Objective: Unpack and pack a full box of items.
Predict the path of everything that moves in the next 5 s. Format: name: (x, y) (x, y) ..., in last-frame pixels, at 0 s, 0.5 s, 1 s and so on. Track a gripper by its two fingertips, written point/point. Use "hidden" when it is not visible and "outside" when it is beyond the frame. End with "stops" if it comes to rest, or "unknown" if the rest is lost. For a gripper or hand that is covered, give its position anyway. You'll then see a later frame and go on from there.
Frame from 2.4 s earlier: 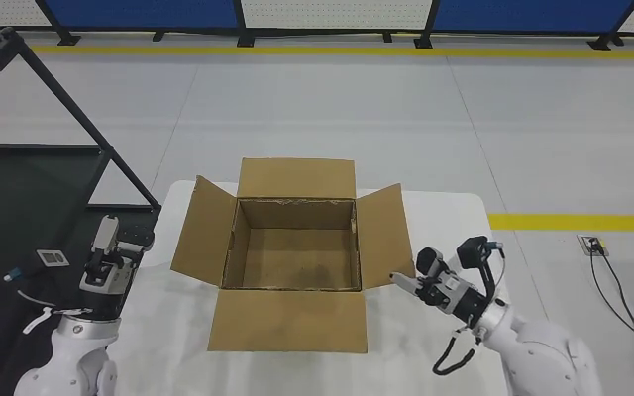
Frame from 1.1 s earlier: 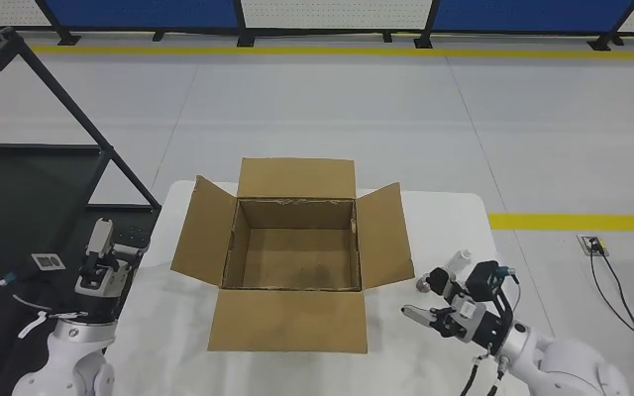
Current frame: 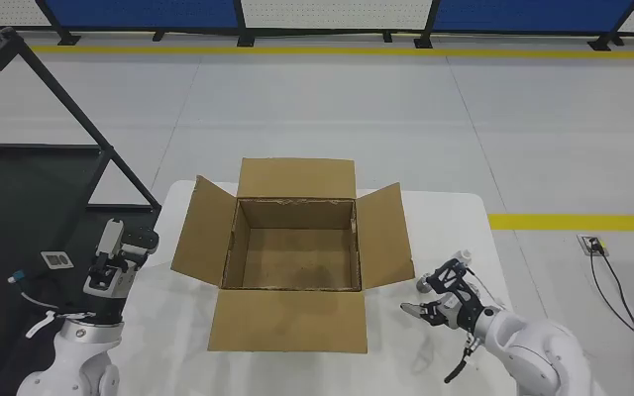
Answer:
small metal cylinder: (424, 284) (424, 284) (424, 284) (429, 278) (436, 264) (411, 249) hidden hidden (285, 244) stops
robot's left gripper: (146, 229)/(113, 221) (144, 230)/(113, 222) (143, 230)/(112, 223) (142, 231)/(110, 223) (137, 230)/(102, 224) (91, 232)/(38, 228) (78, 240)/(18, 238) stops
robot's right gripper: (400, 308)/(439, 272) (400, 295)/(443, 269) (402, 291)/(439, 271) (419, 280)/(428, 276) (441, 261)/(452, 257) (417, 245)/(428, 238) (324, 243)/(333, 233) (281, 243)/(288, 234) (281, 244)/(288, 235) (273, 246)/(280, 238) (274, 243)/(282, 237)

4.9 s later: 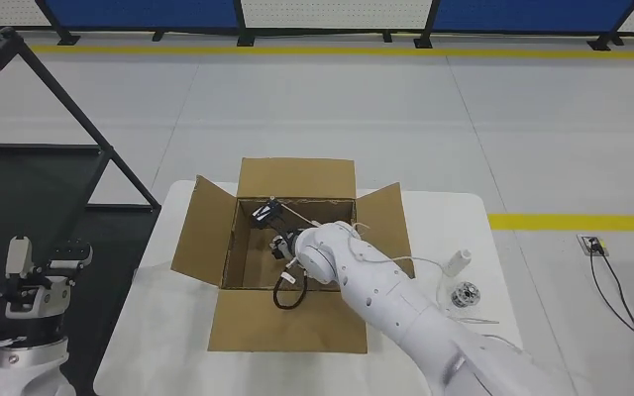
small metal cylinder: (280, 244) hidden hidden hidden hidden hidden hidden hidden hidden (294, 247) (294, 247)
robot's right gripper: (274, 243)/(281, 236) (279, 240)/(287, 235) (281, 243)/(293, 235) (265, 253)/(306, 225) (257, 253)/(295, 219) (248, 251)/(284, 212) (242, 262)/(279, 214) (272, 268)/(313, 216) (270, 269)/(310, 216) (356, 271)/(409, 213) (462, 295)/(521, 271)

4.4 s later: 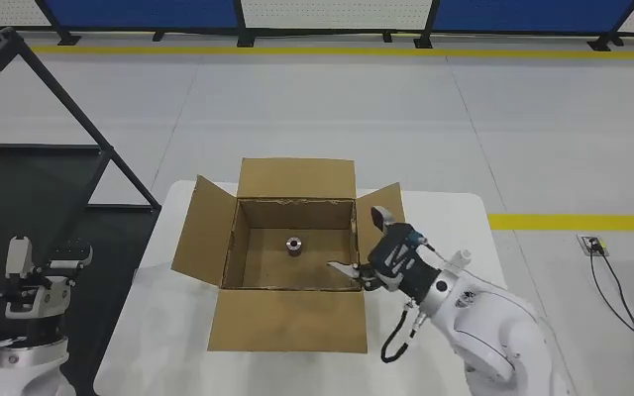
large metal coupling with holes: (466, 295) (466, 295) (466, 295) (466, 295) (468, 290) (467, 268) (406, 255) (345, 243) hidden hidden (298, 247)
robot's right gripper: (327, 267)/(375, 207) (456, 292)/(517, 263) (455, 299)/(505, 282) (444, 302)/(490, 283) (453, 291)/(472, 283) (473, 258)/(496, 251) (434, 233)/(460, 218) (335, 245)/(355, 221) (301, 252)/(318, 228) (298, 258)/(314, 233) (287, 255)/(301, 236)

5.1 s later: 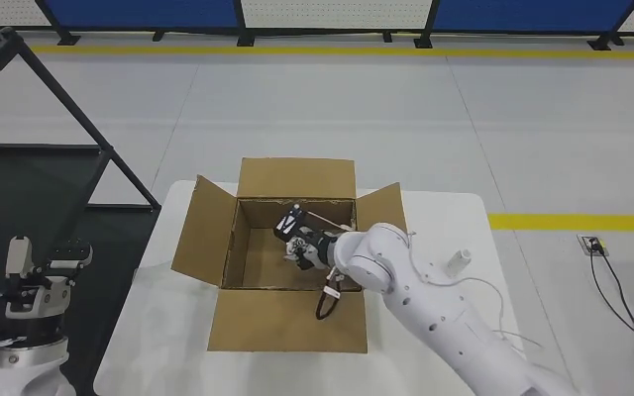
large metal coupling with holes: (298, 247) (300, 251) (302, 254) (304, 257) stops
small white bottle: (457, 263) (457, 263) (457, 263) (457, 263) (457, 263) (457, 263) (457, 263) (457, 263) (451, 244) (446, 225) (379, 214)
robot's right gripper: (288, 255)/(301, 237) (295, 258)/(309, 243) (294, 261)/(307, 245) (287, 268)/(312, 239) (276, 267)/(308, 224) (306, 249)/(357, 199) (430, 243)/(493, 227) (434, 257)/(487, 254) (445, 251)/(470, 251) (452, 223)/(464, 222) (372, 200)/(387, 192)

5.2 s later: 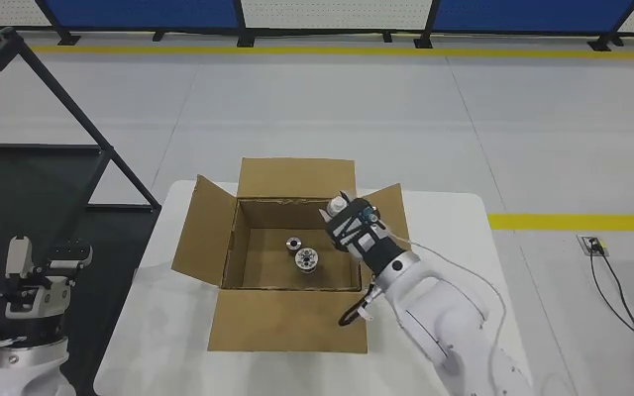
small white bottle: (336, 211) hidden (260, 246) (260, 248) (261, 253) (265, 258) (267, 259) hidden hidden (271, 262) (271, 262)
cardboard box side flap: (205, 232) (205, 232) (205, 232) (205, 232) (205, 232) (205, 232) (205, 232) (205, 232) (205, 232) (208, 231) (227, 231)
robot's left gripper: (76, 241)/(16, 239) (76, 241)/(16, 239) (76, 241)/(16, 239) (76, 241)/(16, 239) (76, 241)/(16, 239) (76, 241)/(16, 239) (76, 241)/(16, 239) (76, 241)/(16, 239) (89, 242)/(39, 237) (172, 248)/(164, 237) (208, 255)/(210, 247)
robot's right gripper: (324, 206)/(337, 195) (285, 223)/(294, 213) (258, 243)/(265, 232) (255, 245)/(263, 235) (257, 252)/(264, 242) (255, 264)/(270, 242) (242, 267)/(271, 224) (229, 269)/(265, 210) (229, 265)/(267, 208) (311, 237)/(351, 192) (372, 238)/(402, 199)

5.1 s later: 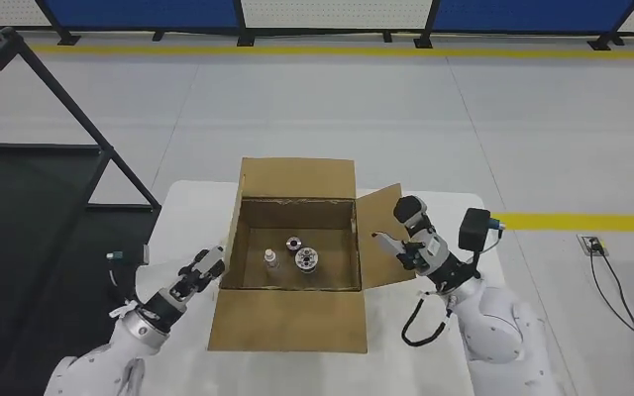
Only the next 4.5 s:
cardboard box side flap: (232, 231) (249, 238) (251, 240) stops
cardboard box side flap: (384, 237) (384, 237) (365, 238) (346, 240) (334, 242) stops
robot's left gripper: (215, 256)/(219, 249) (246, 257)/(257, 250) (254, 260)/(269, 252) (250, 258)/(264, 247) (248, 260)/(262, 247) (249, 260)/(263, 247) (245, 252)/(254, 242) (193, 252)/(175, 244) (177, 303)/(160, 297) (192, 320)/(183, 316)
robot's right gripper: (373, 238)/(403, 199) (422, 212)/(434, 207) (389, 231)/(391, 220) (340, 234)/(340, 222) (314, 233)/(323, 226) (305, 237)/(322, 230) (311, 229)/(322, 219) (338, 209)/(345, 198) (351, 176)/(369, 183) (346, 177)/(368, 187)

